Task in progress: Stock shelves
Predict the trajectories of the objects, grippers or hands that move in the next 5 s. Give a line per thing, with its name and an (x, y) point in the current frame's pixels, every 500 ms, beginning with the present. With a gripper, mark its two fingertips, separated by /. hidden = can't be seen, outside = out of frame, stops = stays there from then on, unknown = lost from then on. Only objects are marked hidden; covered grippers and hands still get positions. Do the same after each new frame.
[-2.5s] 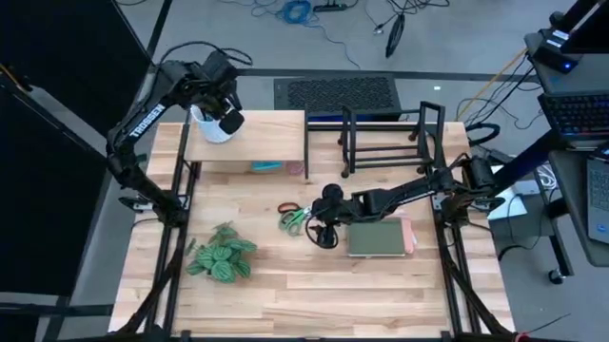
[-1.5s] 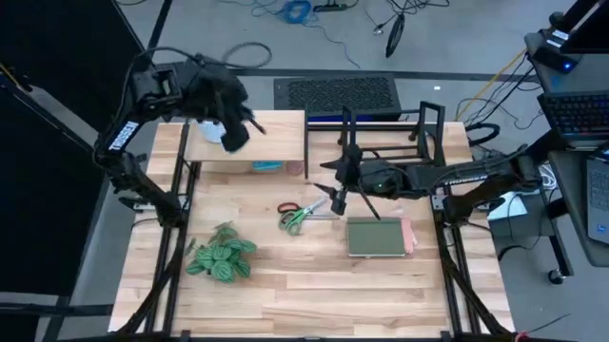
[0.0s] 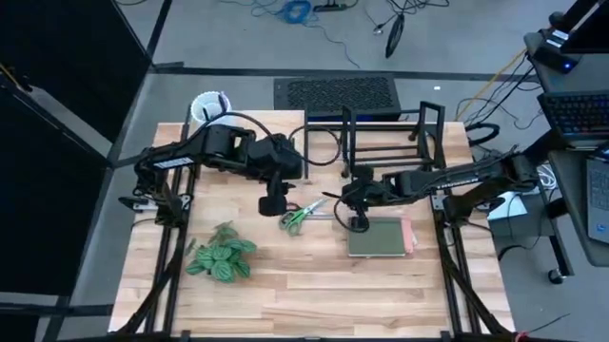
black pen: (338, 198) (355, 199) (356, 203) stops
left gripper: (294, 187)/(298, 171) (290, 186)/(294, 169) (288, 185)/(291, 169) (281, 177)/(285, 163) (262, 144)/(259, 127) (238, 134)/(234, 119) (215, 126)/(219, 111) (213, 123)/(220, 109) (212, 121)/(222, 108) stops
right gripper: (342, 200)/(343, 197) (355, 201)/(356, 197) (359, 205)/(360, 200) (353, 201)/(356, 186) (332, 200)/(335, 184) (331, 188)/(334, 172) (326, 192)/(329, 177) (328, 195)/(331, 180) stops

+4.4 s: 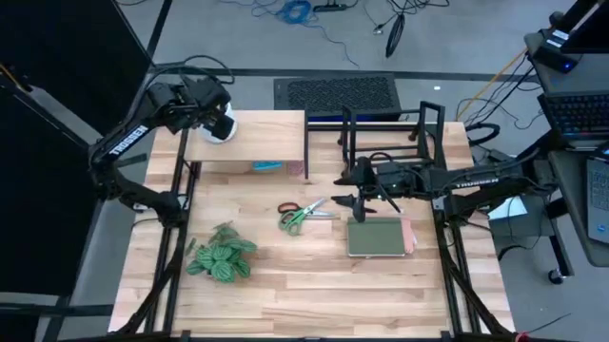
black and red pen: hidden hidden hidden hidden (243, 122) (280, 157) (321, 186) (337, 193) (348, 204) (352, 209) (351, 213)
left gripper: (211, 122)/(223, 108) (213, 118)/(220, 108) (215, 116)/(219, 112) (223, 115)/(226, 111) (230, 114)/(233, 111) (274, 150)/(276, 146) (317, 178)/(319, 175) (326, 185)/(328, 181) (302, 198)/(305, 184) (296, 203)/(300, 188) (300, 200)/(304, 184)
right gripper: (330, 198)/(333, 182) (330, 198)/(333, 182) (330, 198)/(333, 182) (330, 194)/(332, 178) (329, 190)/(331, 174) (328, 191)/(329, 173) (327, 198)/(328, 184) (332, 198)/(333, 193) (345, 205)/(346, 201) (350, 211)/(351, 206) (355, 209)/(356, 196)

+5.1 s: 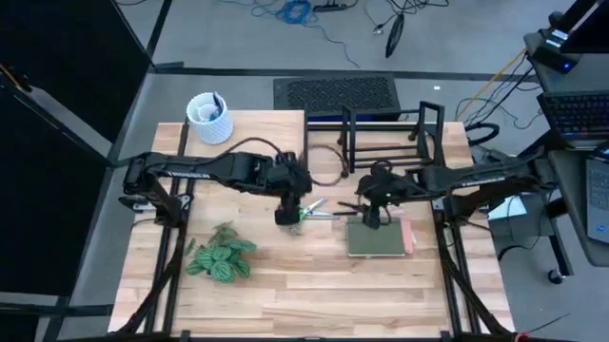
left gripper: (302, 199)/(305, 183) (259, 166)/(266, 152) (217, 134)/(227, 121) (200, 122)/(212, 110) (203, 121)/(211, 112) (205, 119)/(208, 115) (201, 115)/(206, 109) (199, 118)/(207, 109) (201, 122)/(212, 111) (203, 121)/(212, 113) (206, 119)/(210, 114)
right gripper: (356, 208)/(357, 193) (342, 216)/(344, 201) (329, 224)/(331, 209) (324, 227)/(325, 212) stops

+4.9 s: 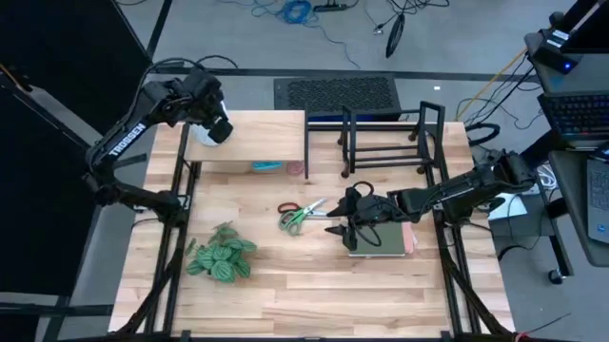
blue pen: hidden hidden hidden hidden hidden hidden hidden hidden (220, 108) (244, 130) (282, 165)
left gripper: (207, 119)/(210, 115) (202, 118)/(209, 110) (201, 119)/(210, 108) (202, 121)/(214, 110) (205, 122)/(214, 113) (206, 119)/(211, 114) (202, 112)/(206, 108) (199, 97)/(202, 93) (208, 93)/(209, 89) (240, 120)/(241, 116) (284, 158)/(285, 153)
right gripper: (324, 230)/(325, 215) (324, 230)/(325, 215) (325, 230)/(326, 215) (325, 230)/(326, 215) (325, 230)/(326, 215) (325, 230)/(326, 215) (325, 230)/(326, 215) (323, 225)/(324, 210) (322, 217)/(323, 201) (320, 211)/(321, 193) (319, 209)/(319, 187)

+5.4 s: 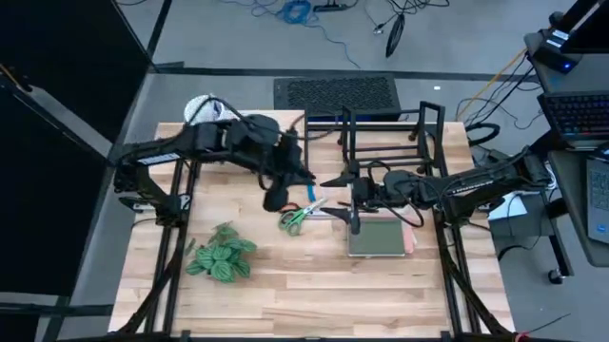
blue pen: (309, 189) (326, 193) (335, 199) (345, 201) stops
left gripper: (314, 183)/(315, 178) (329, 187)/(330, 181) (310, 194)/(313, 181) (293, 202)/(296, 186) (291, 206)/(290, 193) (284, 191)/(281, 178) (267, 164)/(267, 148) (242, 148)/(246, 133) (216, 132)/(224, 118) (204, 124)/(215, 111) (205, 122)/(215, 111)
right gripper: (319, 209)/(319, 185) (320, 205)/(324, 195) (337, 205)/(339, 200) (349, 205)/(350, 201) (348, 206)/(349, 199) (342, 209)/(343, 196) (333, 212)/(334, 193) (329, 221)/(329, 202) (324, 229)/(324, 212) (322, 234)/(322, 217) (322, 234)/(322, 217)

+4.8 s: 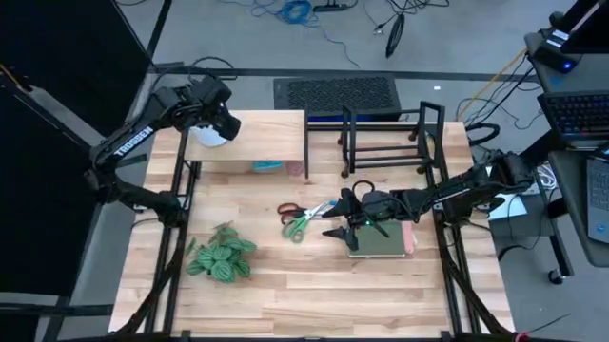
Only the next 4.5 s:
lavender pen: hidden hidden hidden hidden hidden (265, 137) (310, 175) (327, 191) (335, 203) (347, 207)
left gripper: (205, 123)/(215, 110) (207, 119)/(215, 111) (209, 117)/(213, 113) (208, 115)/(212, 112) (236, 119)/(239, 116) (265, 123)/(266, 119) (316, 172)/(317, 167) (330, 180)/(330, 175) (320, 175)/(319, 163) (312, 183)/(311, 168)
right gripper: (322, 234)/(322, 217) (322, 234)/(322, 217) (322, 234)/(322, 217) (321, 232)/(321, 215) (321, 219)/(321, 200) (320, 205)/(320, 185) (320, 198)/(321, 178) (322, 204)/(324, 195) (337, 207)/(339, 203) (348, 210)/(349, 205)

